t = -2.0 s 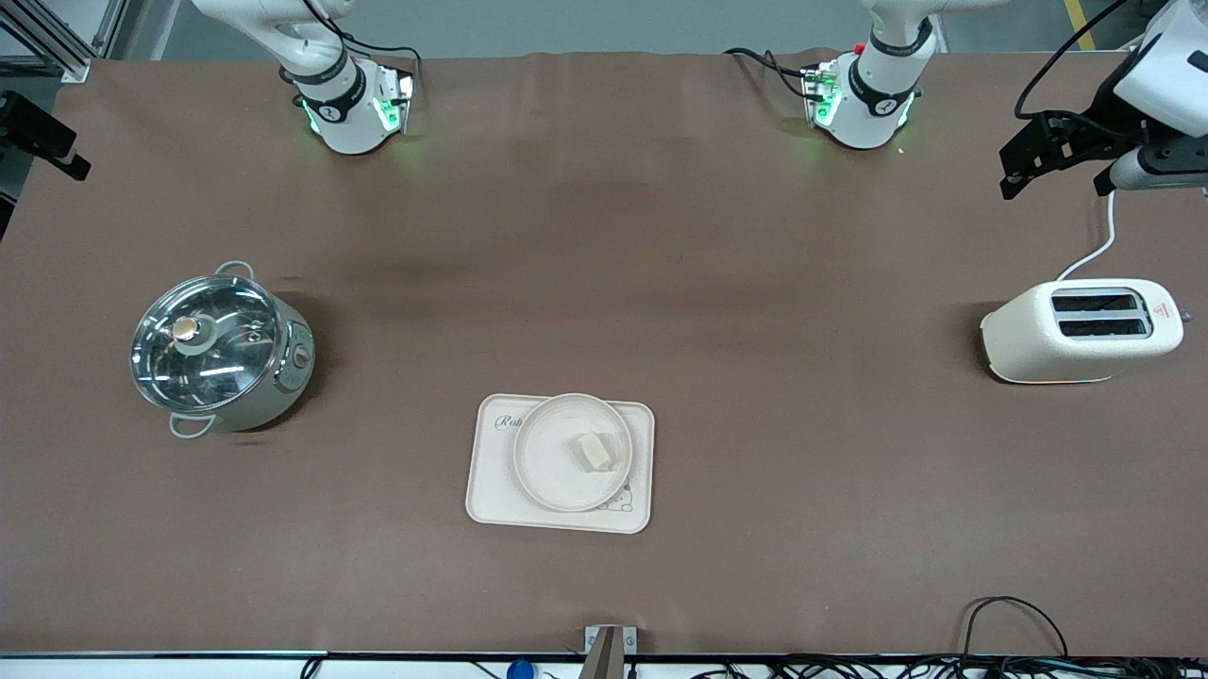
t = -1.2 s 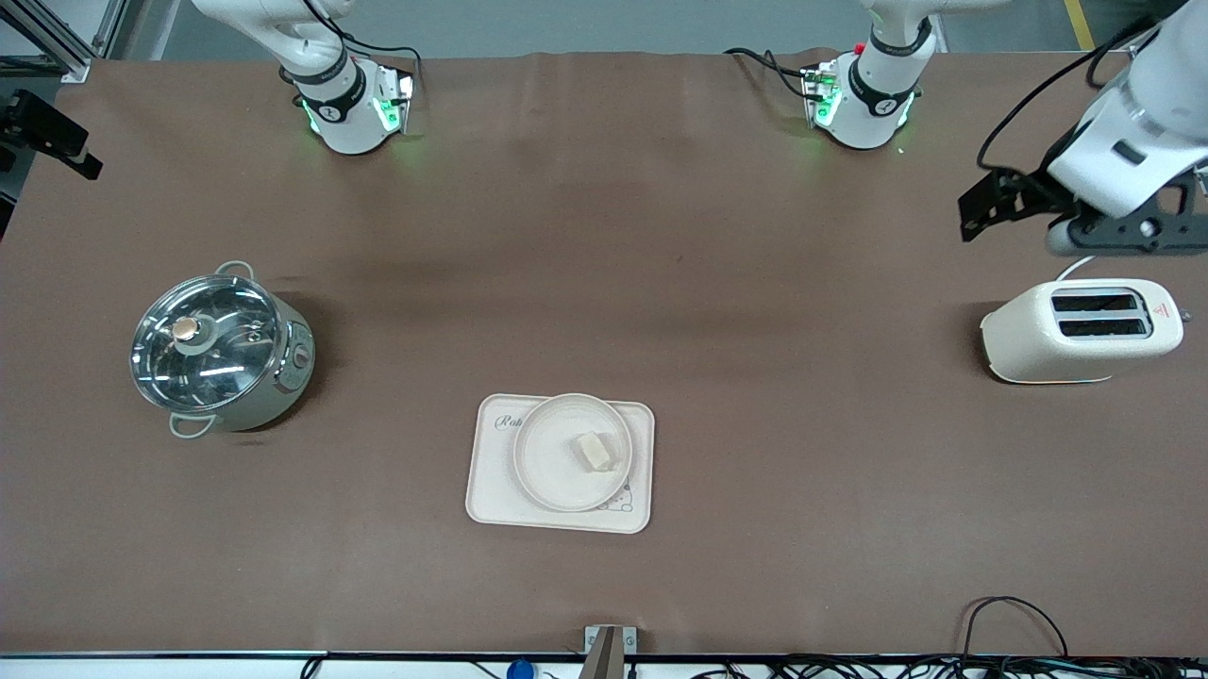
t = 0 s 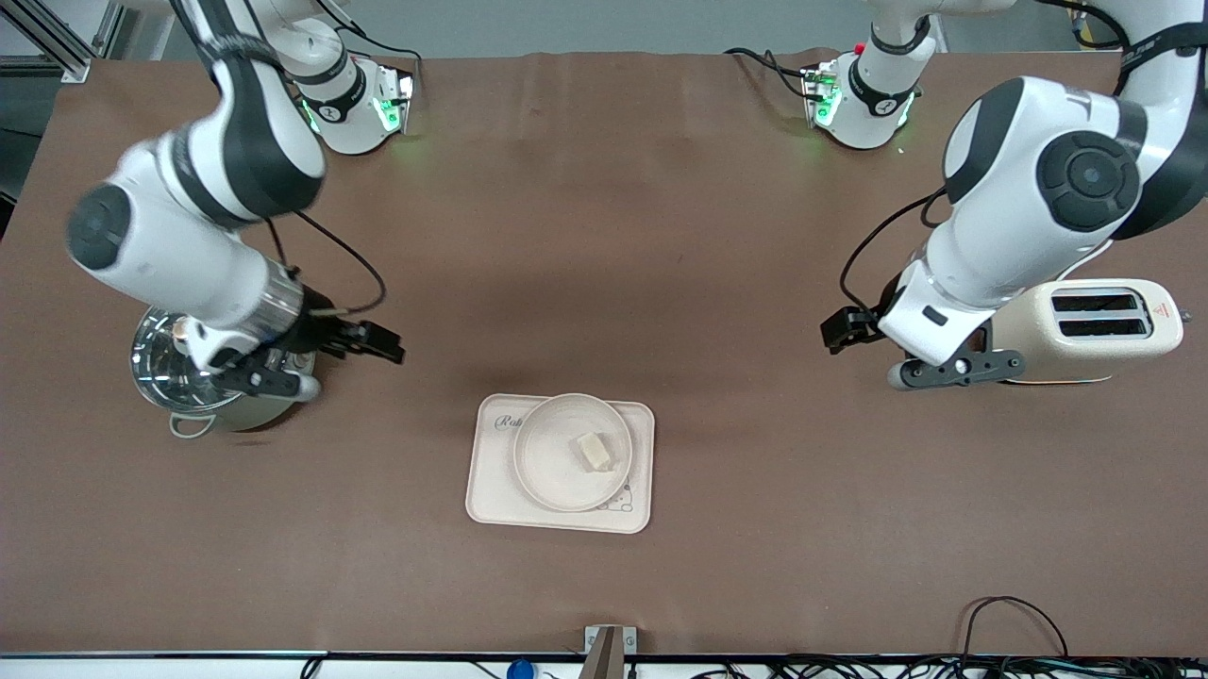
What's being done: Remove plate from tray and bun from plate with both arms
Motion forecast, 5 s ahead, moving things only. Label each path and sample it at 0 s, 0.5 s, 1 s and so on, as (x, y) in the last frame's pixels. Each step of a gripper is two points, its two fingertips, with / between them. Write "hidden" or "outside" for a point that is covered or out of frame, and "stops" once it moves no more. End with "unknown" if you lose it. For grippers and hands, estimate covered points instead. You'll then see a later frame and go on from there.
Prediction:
round white plate: (572, 453) (572, 453) (572, 453) (572, 453) (572, 453) (571, 457) (571, 461) (573, 458) (590, 429) (598, 373) (589, 337)
small pale bun: (595, 451) (595, 451) (595, 451) (595, 451) (595, 452) (595, 456) (595, 460) (598, 459) (617, 432) (625, 373) (613, 333)
robot's left gripper: (833, 347)/(900, 341) (801, 360)/(865, 352) (799, 366)/(863, 358) (793, 369)/(855, 360) (760, 365)/(821, 354) (740, 358)/(800, 345) (710, 345)/(770, 329) (699, 340)/(758, 322) (700, 338)/(759, 321) (684, 331)/(742, 310) (654, 330)/(708, 306)
robot's right gripper: (344, 352)/(398, 357) (456, 397)/(502, 403) (495, 409)/(538, 417) (506, 423)/(544, 430) (516, 436)/(536, 440) (525, 441)/(527, 442) (521, 445)/(524, 445) (522, 448)/(525, 449) (534, 429)/(536, 429) (552, 362)/(555, 362) (537, 333)/(539, 332)

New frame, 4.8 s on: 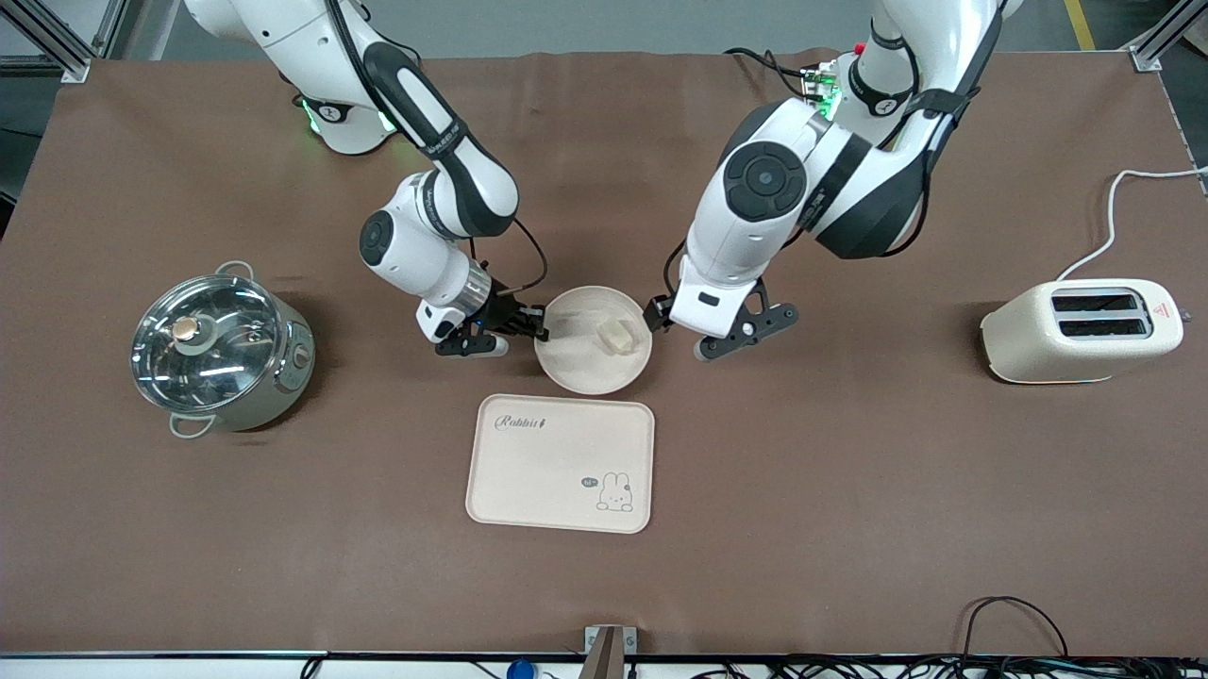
small pale bun: (617, 336) (606, 328) (604, 328) hidden hidden hidden hidden hidden hidden (859, 419) (866, 423)
robot's left gripper: (663, 326)/(718, 303) (630, 334)/(680, 308) (601, 340)/(645, 310) (590, 343)/(629, 311) (586, 338)/(621, 305) (582, 342)/(612, 312) (590, 336)/(604, 323) (615, 346)/(629, 333) (766, 402)/(782, 388) (844, 430)/(859, 418) (861, 435)/(877, 424)
robot's right gripper: (543, 337)/(545, 337) (535, 330)/(537, 330) (534, 328)/(536, 328) (534, 327)/(539, 327) (527, 329)/(549, 327) (518, 341)/(540, 340) (480, 370)/(504, 366) (363, 390)/(400, 381) (222, 392)/(264, 380) (97, 352)/(164, 337) outside/(84, 276)

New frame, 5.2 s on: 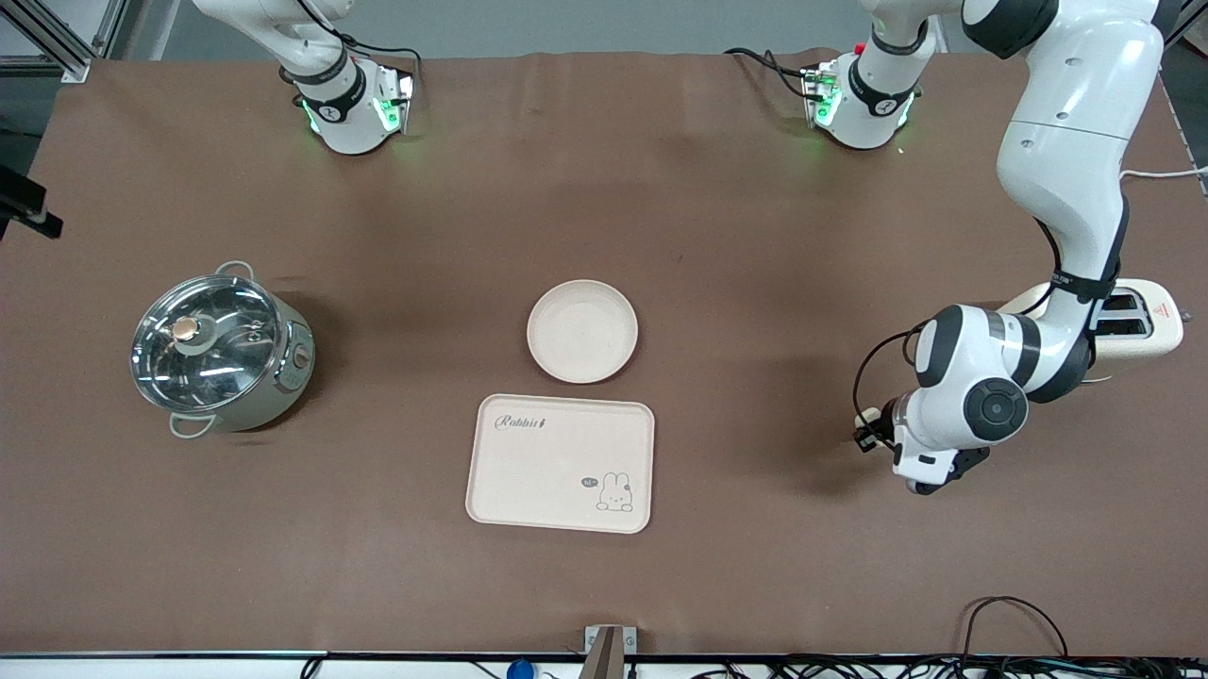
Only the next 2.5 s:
robot's left gripper: (862, 433)/(882, 420) (863, 447)/(900, 424) (971, 409)/(1034, 384) (1083, 311)/(1165, 293) (1089, 244)/(1178, 235) (1037, 199)/(1120, 195)
robot's right gripper: outside/(58, 233) outside/(37, 198) outside/(47, 202) outside/(55, 191) stops

